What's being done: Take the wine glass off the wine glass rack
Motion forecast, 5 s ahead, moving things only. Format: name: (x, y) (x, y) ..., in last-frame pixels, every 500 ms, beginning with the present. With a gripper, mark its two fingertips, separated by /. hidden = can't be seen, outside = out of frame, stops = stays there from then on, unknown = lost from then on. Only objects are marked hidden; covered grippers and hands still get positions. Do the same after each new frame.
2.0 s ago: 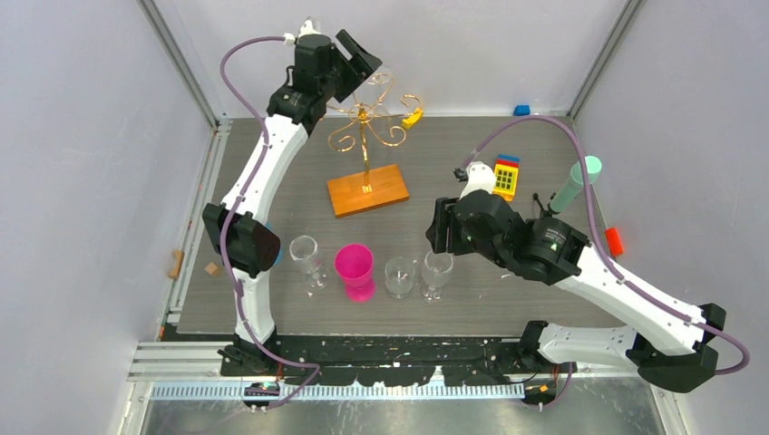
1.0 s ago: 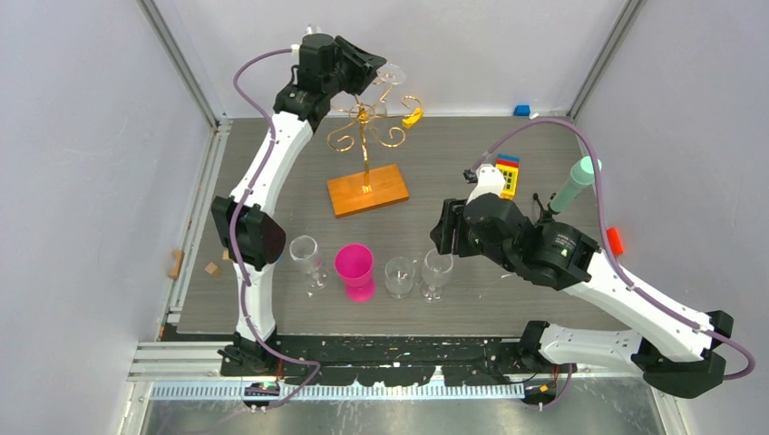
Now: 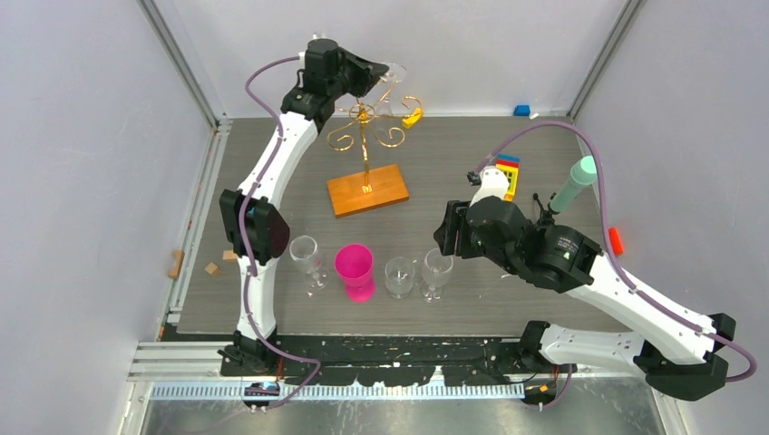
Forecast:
clear tall wine glass: (390, 99) (392, 97) (385, 91) (365, 79) (333, 64) (268, 65) (271, 148) (290, 200) (300, 210) (310, 201) (358, 162)
robot's left gripper: (386, 68)/(386, 68) (390, 67)/(390, 66) (382, 59)/(383, 58) (357, 49)/(358, 48) (333, 26)/(334, 25) (252, 22)/(252, 21) (260, 124)/(260, 123) (284, 182)/(285, 181) (292, 180)/(292, 179) (291, 184)/(291, 169) (285, 196)/(293, 178)
robot's right gripper: (437, 234)/(459, 232) (437, 234)/(458, 232) (437, 234)/(458, 232) (436, 234)/(458, 232) (431, 236)/(455, 233) (410, 232)/(431, 225) (363, 211)/(379, 198) (315, 216)/(329, 193) (292, 215)/(300, 194) (295, 198)/(296, 196) (365, 137)/(367, 136)

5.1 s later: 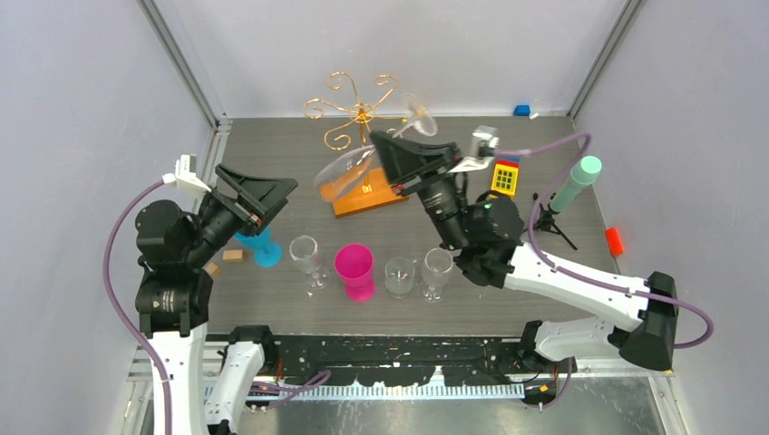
clear tall wine glass: (368, 155) (378, 150) (367, 163) (357, 162) (352, 159) (329, 94) (225, 113) (217, 185) (215, 211) (214, 217) (214, 223)
robot's left gripper: (286, 198)/(294, 179) (308, 197)/(305, 179) (309, 187)/(303, 174) (312, 178)/(306, 171) (310, 172)/(310, 171) (289, 114)/(289, 114) (220, 118)/(221, 117) (224, 182)/(225, 182) (220, 203)/(221, 202) (214, 202)/(215, 202) (203, 212)/(214, 204)
robot's right gripper: (375, 132)/(377, 131) (396, 125)/(397, 126) (381, 140)/(382, 141) (369, 139)/(369, 140) (365, 139)/(367, 142) (364, 150)/(376, 152) (378, 168)/(392, 166) (384, 185)/(401, 184) (390, 191)/(409, 192) (394, 194)/(414, 196) (395, 195)/(415, 198)

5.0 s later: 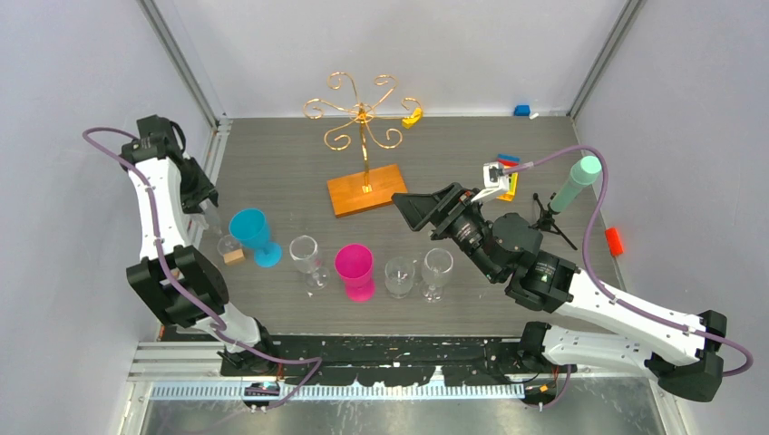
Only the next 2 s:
robot's left gripper: (203, 212)/(214, 205) (179, 193)/(214, 170) (198, 182)/(238, 163) (178, 228)/(227, 212) (170, 240)/(222, 225)
robot's right gripper: (395, 195)/(415, 198) (401, 195)/(422, 199) (448, 183)/(482, 190) (534, 173)/(572, 183) (569, 173)/(606, 182)

